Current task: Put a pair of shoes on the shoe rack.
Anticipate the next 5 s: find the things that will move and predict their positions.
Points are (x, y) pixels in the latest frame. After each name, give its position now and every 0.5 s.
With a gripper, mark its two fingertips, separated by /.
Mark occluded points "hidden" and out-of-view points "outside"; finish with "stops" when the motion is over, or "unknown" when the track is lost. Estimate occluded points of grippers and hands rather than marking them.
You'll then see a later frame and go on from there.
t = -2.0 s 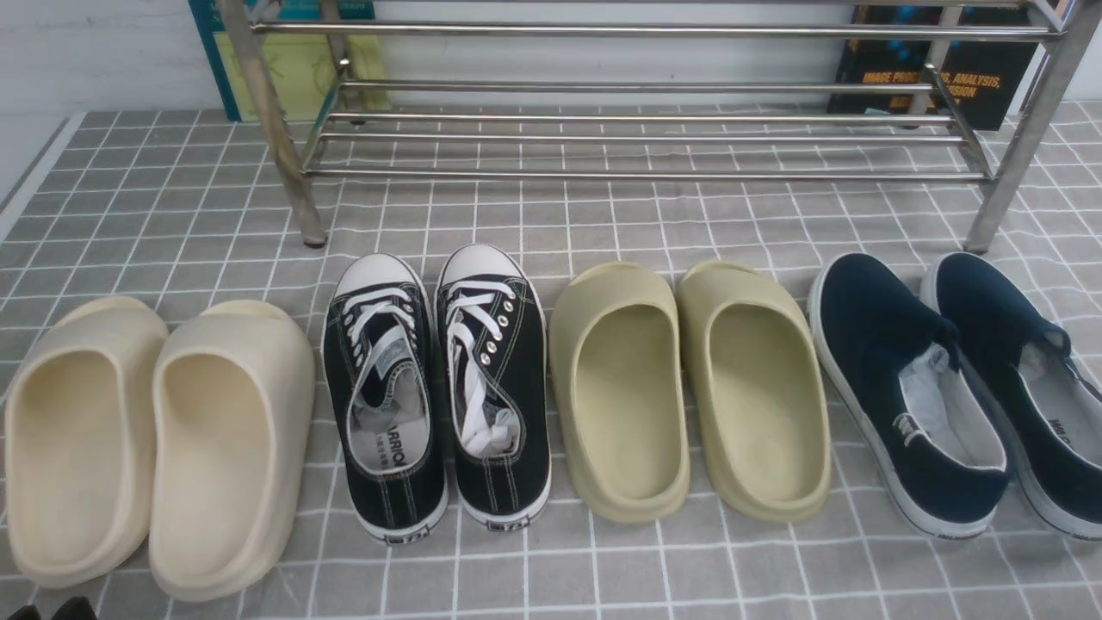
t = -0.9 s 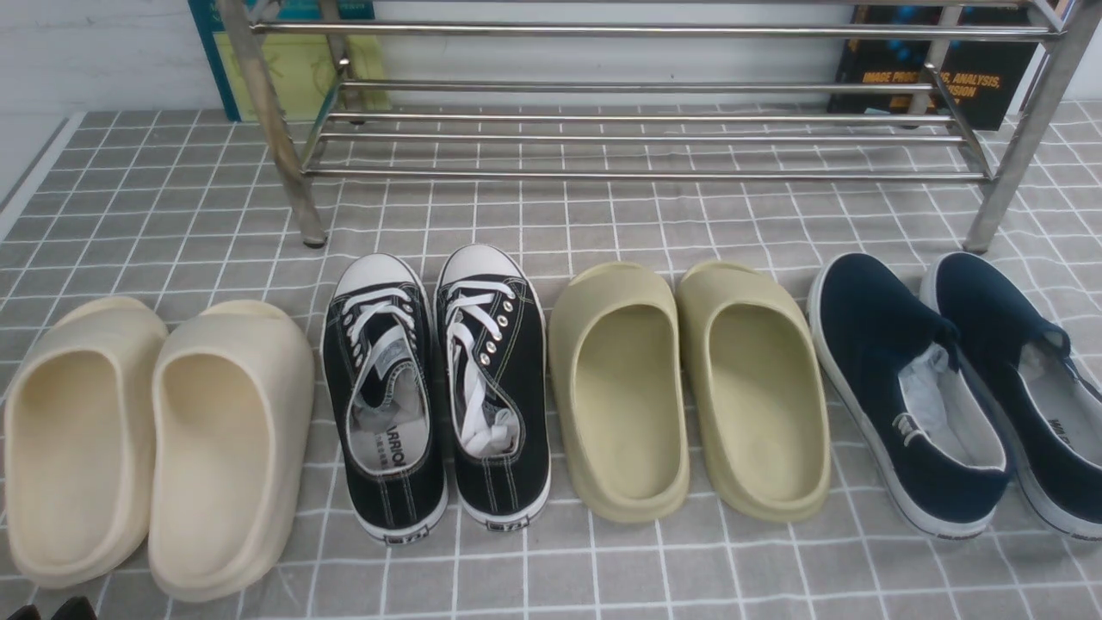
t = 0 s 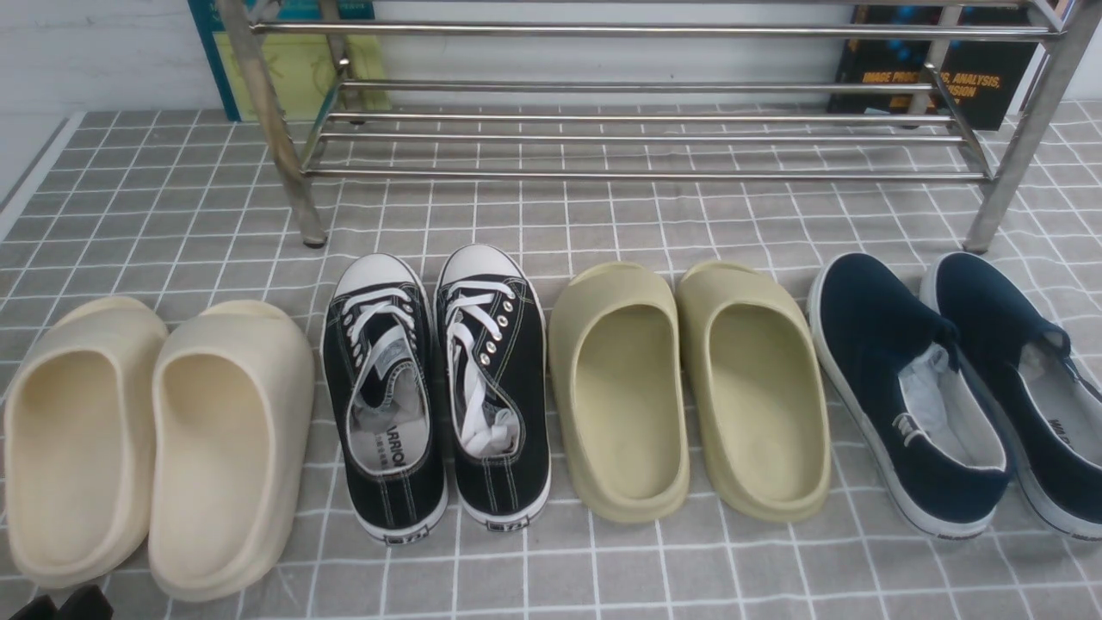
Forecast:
black lace-up sneaker: (386, 396) (386, 396) (386, 396) (386, 396) (386, 396) (386, 396) (386, 396) (384, 390) (390, 336) (443, 202) (447, 144)
robot's left gripper: (69, 618)/(113, 610) (138, 586)/(143, 559) (141, 567)/(136, 537) outside (165, 459)/(170, 459) (288, 439)/(355, 439) (353, 441)/(411, 435) (359, 468)/(382, 468) (351, 365)/(351, 365) (358, 217)/(358, 217) (393, 154)/(393, 154)

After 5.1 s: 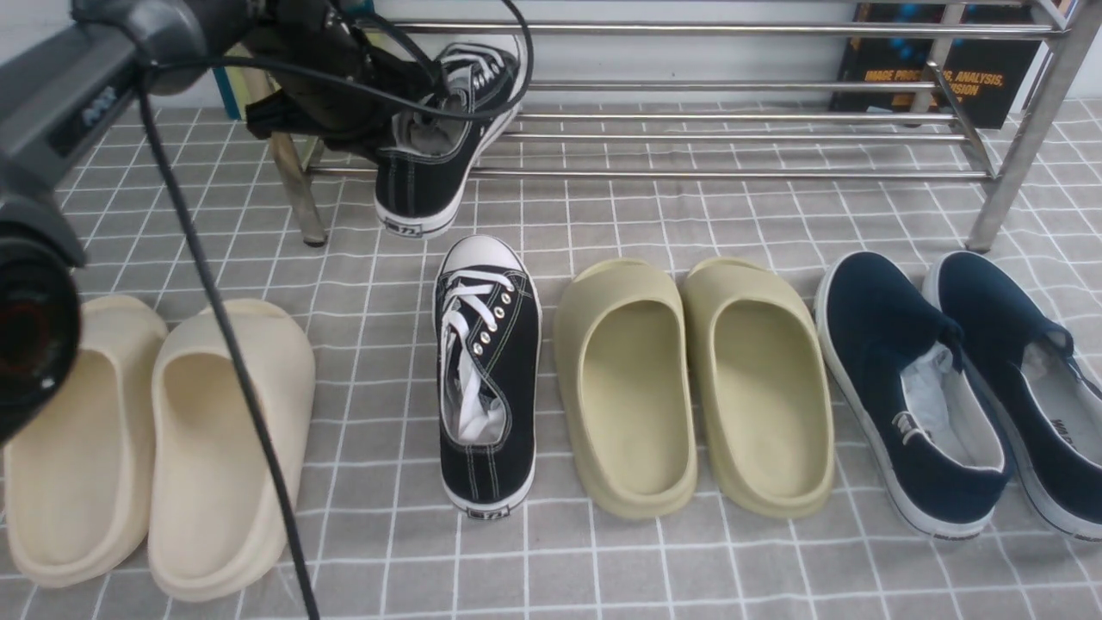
black lace-up sneaker: (448, 133) (429, 105) (436, 117) stops
black lace-up sneaker: (487, 377) (487, 377) (487, 377) (487, 377) (487, 377) (487, 377) (487, 377) (483, 374) (501, 292) (526, 191) (540, 129)
robot's left gripper: (400, 147)/(400, 147) (399, 133)/(399, 133) (390, 124)/(407, 117) (314, 56)/(362, 46) (339, 216)/(391, 208) (449, 409)/(487, 411) (440, 422)/(474, 421) (456, 419)/(456, 419) (475, 277)/(475, 277) (489, 218)/(489, 218) (508, 155)/(508, 155)

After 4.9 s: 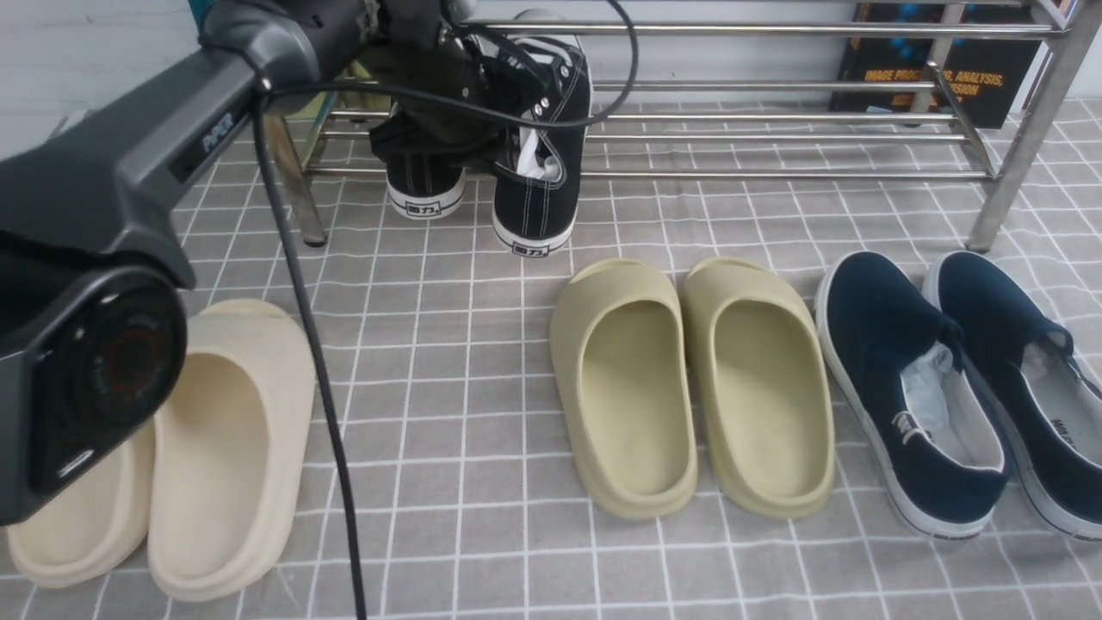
black lace-up sneaker: (542, 133) (530, 115) (530, 126) (530, 126) (530, 126) (530, 126) (529, 122) stops
robot's left gripper: (515, 160)/(515, 160) (512, 142)/(513, 141) (491, 117)/(518, 105) (456, 105)/(457, 105) (524, 184)/(524, 184) (501, 164)/(501, 164) (517, 221)/(517, 221) (549, 227)/(549, 227) (519, 205)/(519, 205) outside (76, 163)/(76, 163)

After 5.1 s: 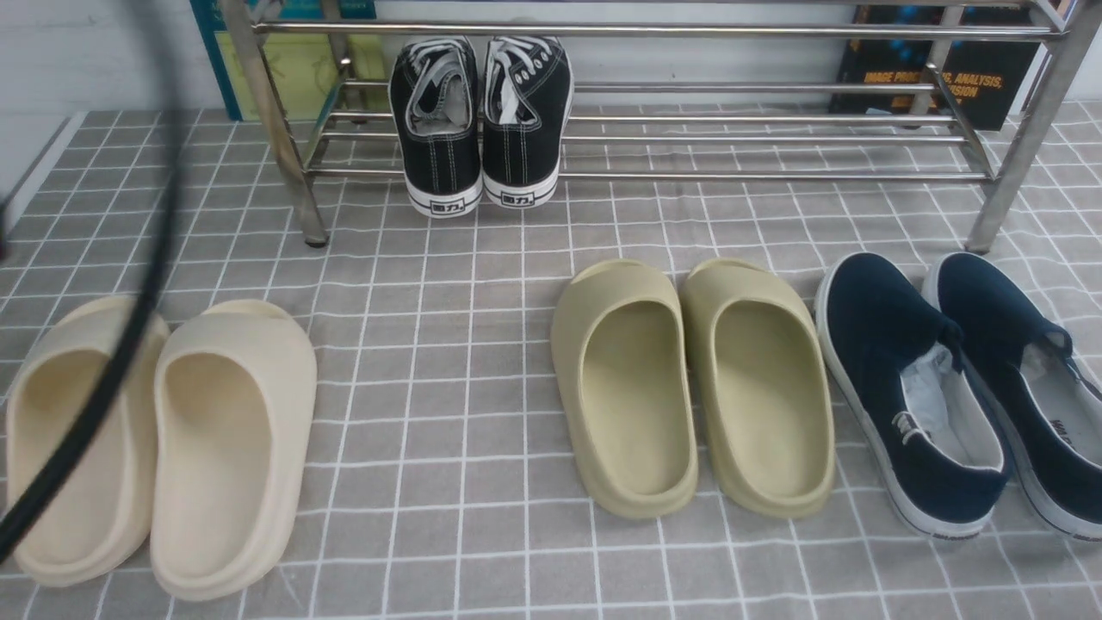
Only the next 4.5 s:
robot's left gripper: (14, 242)/(14, 242) outside outside (57, 502)/(57, 502) (75, 599)/(75, 599) outside stops

